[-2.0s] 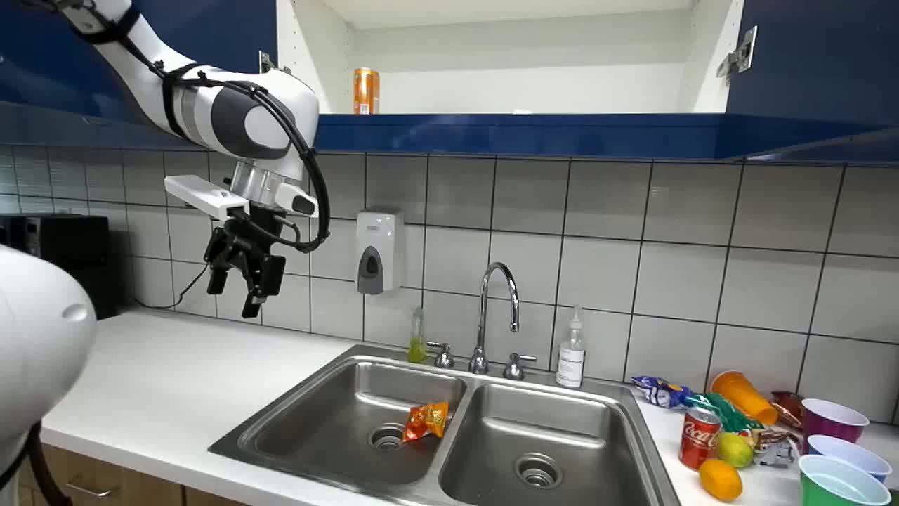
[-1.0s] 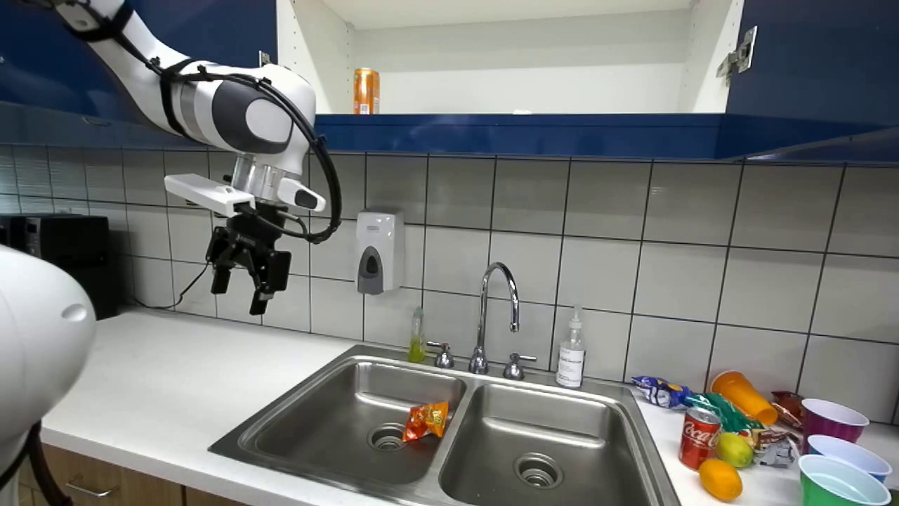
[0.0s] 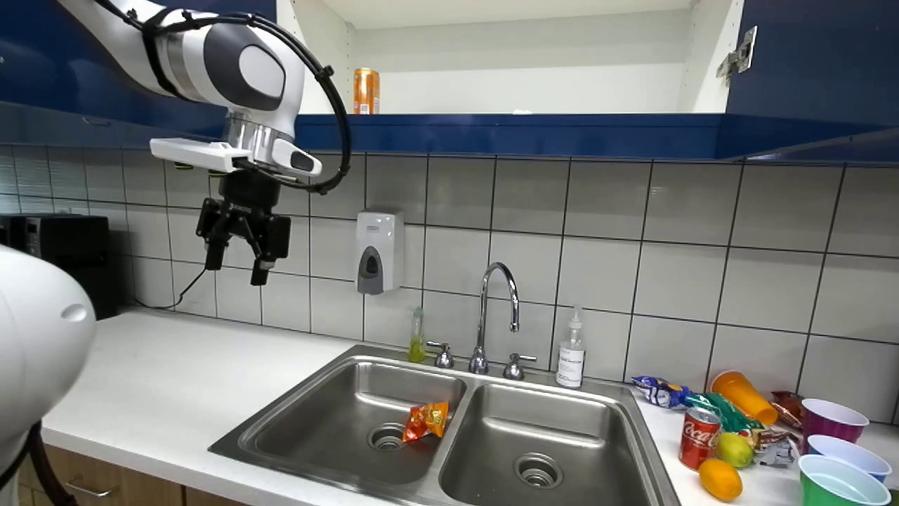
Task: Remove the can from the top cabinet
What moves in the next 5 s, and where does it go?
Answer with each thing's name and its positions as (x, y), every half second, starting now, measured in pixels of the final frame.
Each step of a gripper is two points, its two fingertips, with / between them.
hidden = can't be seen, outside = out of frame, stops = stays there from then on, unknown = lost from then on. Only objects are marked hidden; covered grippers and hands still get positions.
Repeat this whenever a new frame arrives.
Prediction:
gripper: (260, 285)/(215, 272) (267, 267)/(218, 257) (281, 250)/(231, 243) (288, 232)/(237, 226) (288, 228)/(238, 222) (289, 227)/(238, 222) (290, 216)/(240, 211) (297, 190)/(247, 187) (316, 158)/(267, 160) (336, 138)/(288, 144) (337, 117)/(290, 124)

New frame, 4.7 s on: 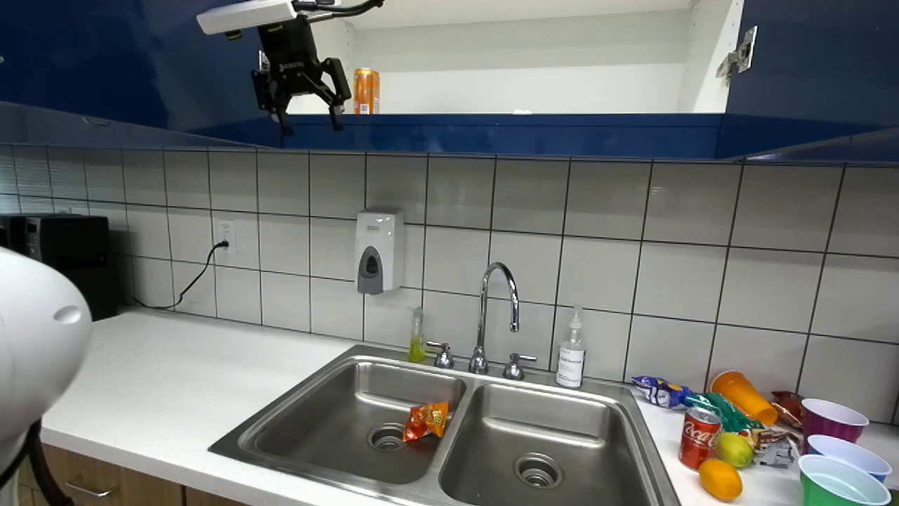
gripper: (339, 131)/(292, 137) (338, 102)/(291, 111) (341, 81)/(295, 91) (348, 67)/(303, 78) (358, 64)/(315, 74) (368, 73)/(328, 83) (374, 82)/(335, 91) (377, 84)/(339, 92) (381, 89)/(344, 97) stops

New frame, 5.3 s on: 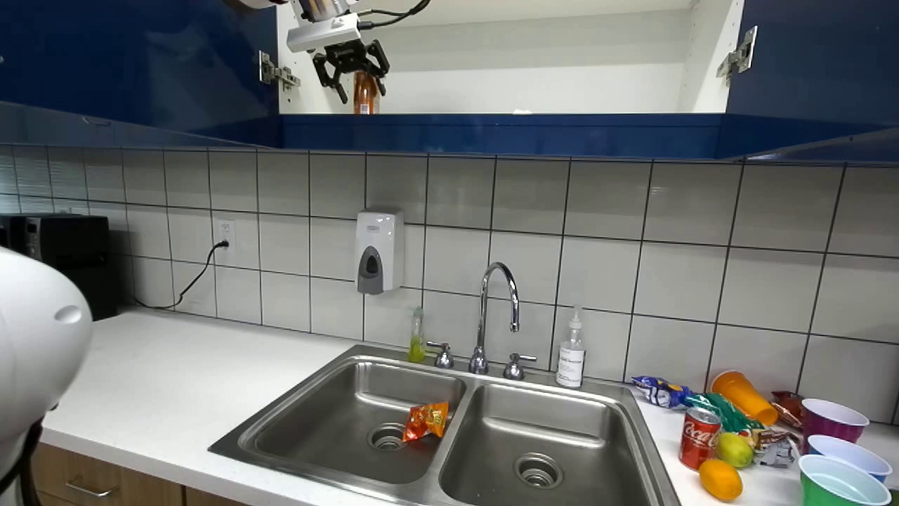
orange soda can: (367, 91) (367, 91) (367, 91) (365, 92) (365, 93) (365, 93) (364, 92) (359, 84) (354, 78) (348, 75) (341, 75)
gripper: (383, 93)/(347, 102) (383, 94)/(348, 103) (384, 94)/(349, 103) (380, 99)/(357, 105) (381, 99)/(357, 105) (381, 99)/(357, 105) (380, 97)/(357, 103) (375, 87)/(352, 93) (372, 82)/(348, 88) (367, 77)/(342, 83) (360, 77)/(334, 84)

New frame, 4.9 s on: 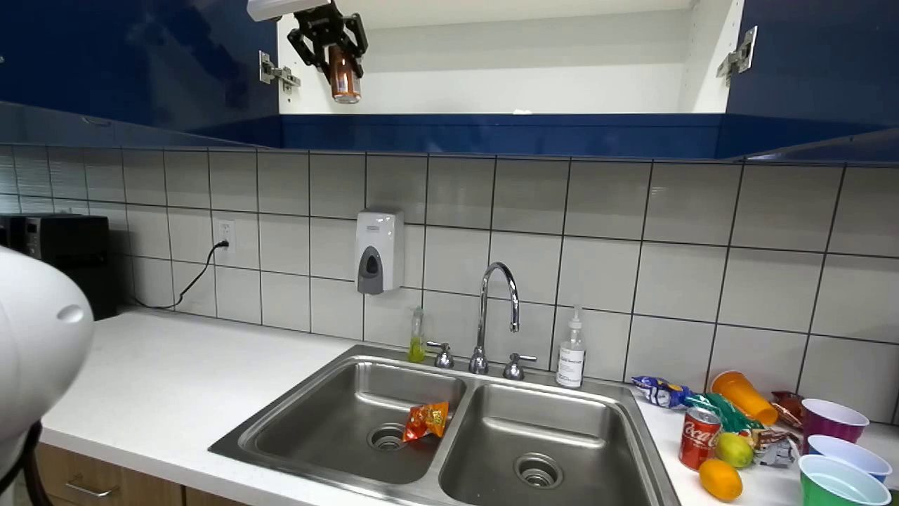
orange soda can: (343, 73) (334, 89) (324, 113) (315, 138) (307, 160) (300, 180) (296, 197) (292, 214) (291, 239) (297, 275) (312, 308)
gripper: (361, 76)/(335, 83) (353, 91)/(326, 98) (344, 112)/(316, 118) (336, 140)/(307, 145) (326, 170)/(295, 172) (322, 187)/(291, 188) (319, 206)/(288, 206) (315, 222)/(284, 221) (313, 246)/(282, 245) (317, 281)/(287, 279) (330, 313)/(301, 310)

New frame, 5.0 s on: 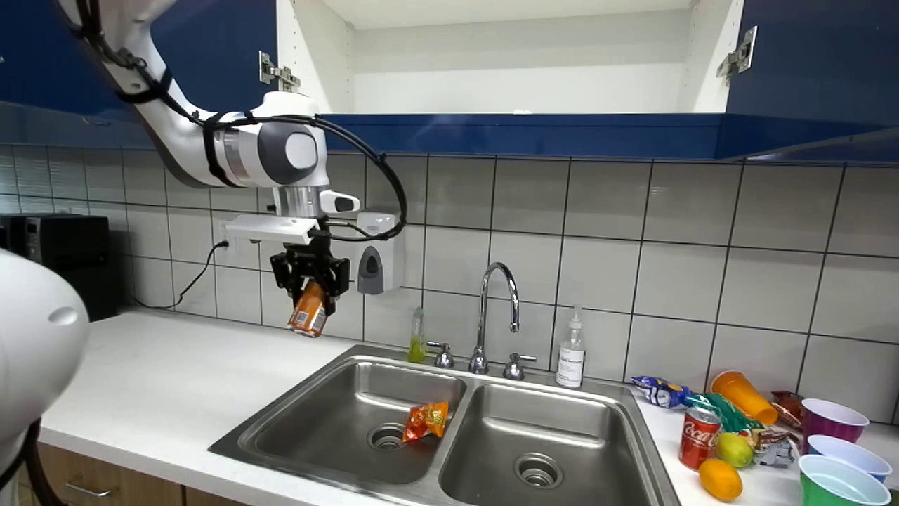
orange soda can: (312, 308) (323, 337) (332, 360) (338, 379) (342, 391) (343, 394) (343, 394) (343, 394) (344, 397) (348, 404) (351, 411)
gripper: (330, 313)/(301, 310) (343, 344)/(315, 341) (350, 366)/(323, 363) (355, 385)/(329, 382) (360, 396)/(335, 393) (360, 399)/(334, 396) (360, 399)/(334, 396) (360, 399)/(334, 396) (359, 402)/(333, 399) (363, 408)/(337, 405) (367, 414)/(341, 413)

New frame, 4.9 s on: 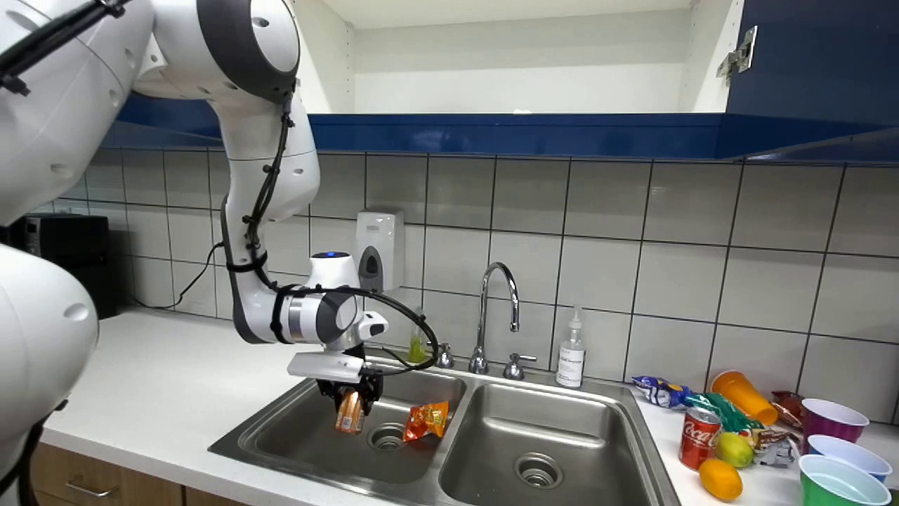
orange soda can: (351, 409) (351, 418) (348, 429) (346, 434) (350, 425) (354, 416) (354, 419) (354, 423) (351, 430) stops
gripper: (367, 412)/(341, 411) (366, 418)/(341, 418) (364, 428)/(339, 428) (363, 432)/(338, 432) (363, 431)/(338, 431) (368, 411)/(344, 411) (368, 414)/(345, 414) (369, 417)/(346, 417) (366, 426)/(343, 426) stops

